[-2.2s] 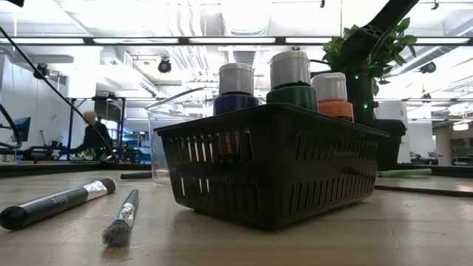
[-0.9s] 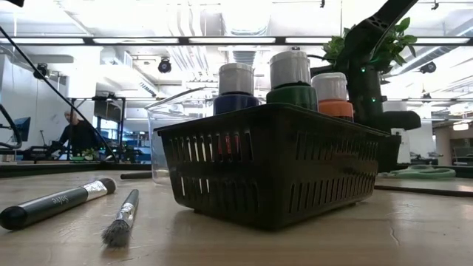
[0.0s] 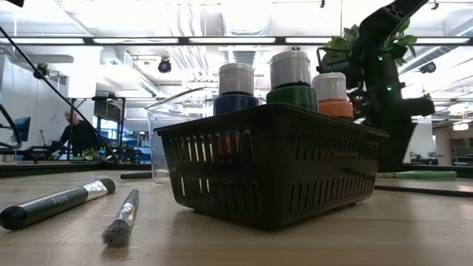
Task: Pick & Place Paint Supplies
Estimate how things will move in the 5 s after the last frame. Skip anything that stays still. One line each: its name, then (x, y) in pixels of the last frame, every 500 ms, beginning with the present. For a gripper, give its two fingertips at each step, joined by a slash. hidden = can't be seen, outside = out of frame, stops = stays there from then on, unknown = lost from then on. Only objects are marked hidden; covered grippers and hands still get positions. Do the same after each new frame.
green-handled scissors: (415, 175) (415, 175) (415, 175) (415, 175) (415, 175) (414, 173) (412, 171) (411, 140) hidden hidden hidden
robot's right gripper: (395, 165)/(393, 165) (408, 161)/(402, 161) (413, 163)/(410, 162) (422, 170)/(420, 169) (433, 179)/(430, 178) (434, 182)/(433, 182) (424, 177)/(424, 177) (436, 150)/(435, 150) (368, 100)/(368, 101) (277, 101)/(277, 101) (260, 118)/(260, 118)

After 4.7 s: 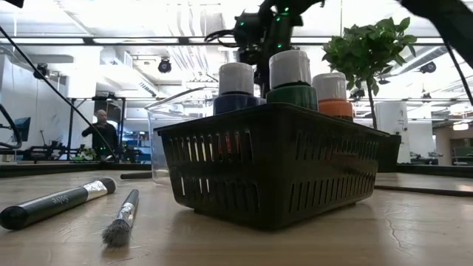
robot's left gripper: outside outside outside outside outside outside (147, 34)/(147, 34) (148, 74)/(148, 74) (139, 109)/(140, 108) (141, 147)/(142, 147) (150, 169)/(157, 167)
robot's right gripper: (265, 106)/(265, 106) (262, 122)/(262, 122) (260, 120)/(260, 120) (260, 119)/(258, 120) (292, 111)/(290, 114) (304, 81)/(303, 83) (334, 48)/(334, 52) (344, 42)/(345, 47) stops

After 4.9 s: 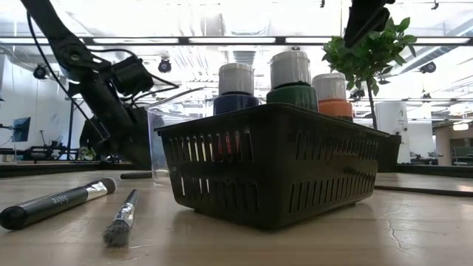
thick black brush: (149, 175) (149, 175) (149, 175) (148, 175) (146, 174) (141, 174) (131, 172) (127, 149) (154, 99) (186, 89) (219, 79)
robot's left gripper: (148, 168)/(154, 167) (153, 169)/(161, 166) (158, 166)/(166, 162) (162, 176)/(170, 173) (169, 180)/(177, 176) (169, 181)/(172, 180) (165, 176)/(165, 176) (158, 133)/(158, 133) (171, 62)/(171, 62) (211, 15)/(211, 15) (251, 48)/(251, 48)
robot's right gripper: (347, 41)/(348, 47) (349, 43)/(349, 49) (349, 43)/(349, 49) (351, 43)/(351, 48) (352, 42)/(352, 48) (353, 41)/(353, 47) (353, 41)/(353, 47) (353, 41)/(353, 47) (353, 41)/(353, 47) (354, 42)/(353, 48) (359, 42)/(358, 48)

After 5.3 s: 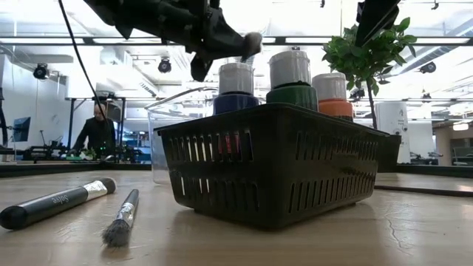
robot's left gripper: (251, 49)/(251, 49) (250, 53)/(250, 52) (249, 56)/(250, 50) (238, 43)/(236, 26) outside (103, 107)/(64, 122) (114, 161)/(78, 181) (123, 173)/(88, 190) (123, 176)/(90, 191) (88, 190)/(86, 191) (2, 195)/(1, 195)

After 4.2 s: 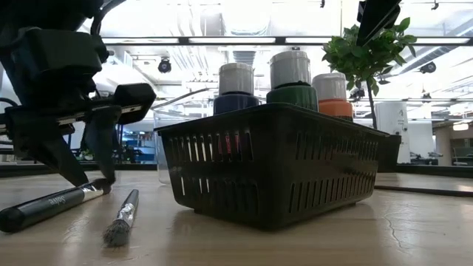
thick black brush with white lettering: (55, 205) hidden hidden hidden (245, 26) (234, 69) (222, 86) hidden hidden hidden hidden
robot's left gripper: (111, 181)/(88, 190) (69, 195)/(68, 195) outside outside (214, 54)/(214, 54) (202, 86)/(202, 86) (192, 101)/(192, 101) (192, 101)/(192, 99) (197, 86)/(197, 80) outside outside

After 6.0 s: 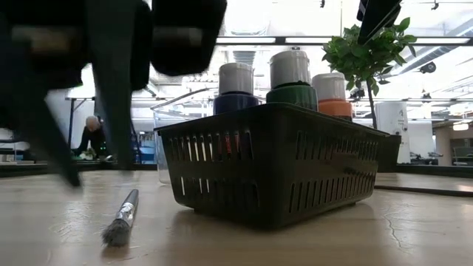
thin black brush: (124, 217) (118, 215) (113, 213) (107, 202) (99, 166) hidden hidden (233, 75) hidden hidden hidden
blue paint bottle: (236, 134) (242, 135) (248, 136) stops
robot's left gripper: (126, 157)/(82, 171) (132, 201)/(89, 216) (101, 261)/outside (75, 253)/(72, 254) (81, 171)/(81, 171) (161, 48)/(161, 48) (255, 31)/(255, 31) (261, 53)/(261, 53) (268, 46)/(268, 46) (276, 61)/(276, 60) (276, 59)/(279, 50)
robot's right gripper: (363, 38)/(361, 44) (363, 38)/(361, 44) (363, 38)/(361, 44) (363, 38)/(361, 44) (363, 37)/(361, 44) (364, 36)/(362, 43) (364, 36)/(362, 43) (368, 35)/(365, 41) (370, 42)/(368, 48) (371, 46)/(369, 52) (371, 46)/(368, 52)

